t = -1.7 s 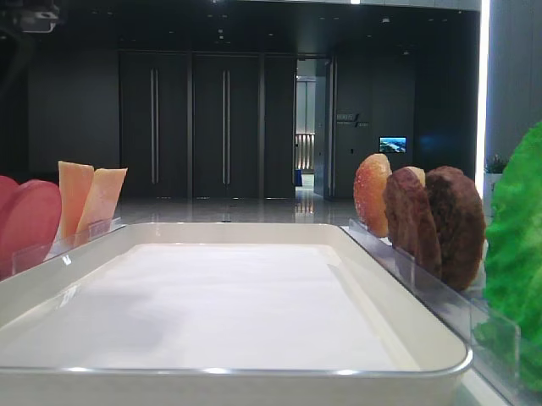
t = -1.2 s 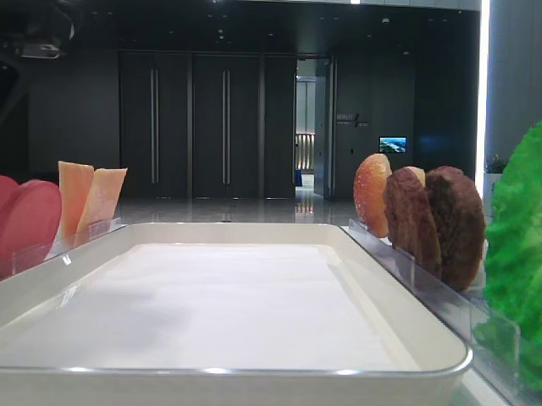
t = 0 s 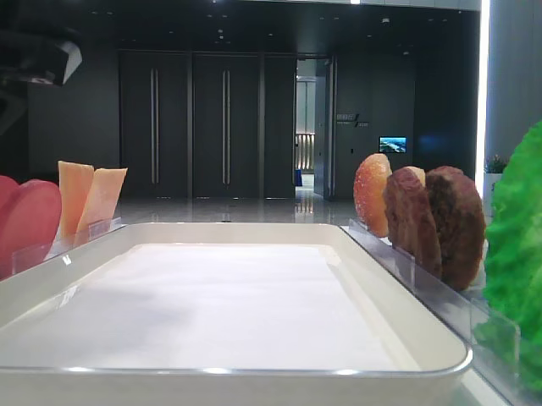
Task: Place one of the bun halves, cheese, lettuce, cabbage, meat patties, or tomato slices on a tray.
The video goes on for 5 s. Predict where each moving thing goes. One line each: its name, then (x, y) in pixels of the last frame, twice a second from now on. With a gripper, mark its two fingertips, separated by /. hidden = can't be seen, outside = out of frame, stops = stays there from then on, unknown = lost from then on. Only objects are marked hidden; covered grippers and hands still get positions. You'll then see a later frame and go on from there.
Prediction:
round toasted bun half: hidden hidden hidden hidden hidden hidden hidden (90, 131) (158, 167) (175, 209) (193, 251)
robot's left gripper: outside outside outside outside outside outside outside (71, 98)/(92, 87) (148, 151)/(165, 139) (216, 212)/(231, 197) (177, 232)/(193, 218)

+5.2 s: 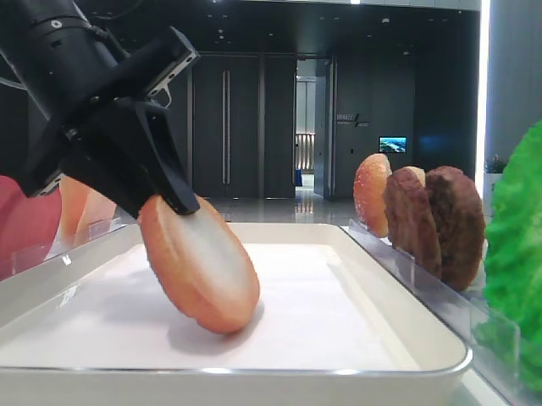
round toasted bun half: (199, 264) (200, 266) (201, 269) (189, 285) (172, 311) stops
robot's left gripper: (174, 233)/(190, 220) (181, 240)/(197, 227) (179, 243)/(197, 229) (154, 253)/(198, 218) (99, 240)/(168, 193) (58, 155)/(132, 111) outside/(48, 83) outside outside stops

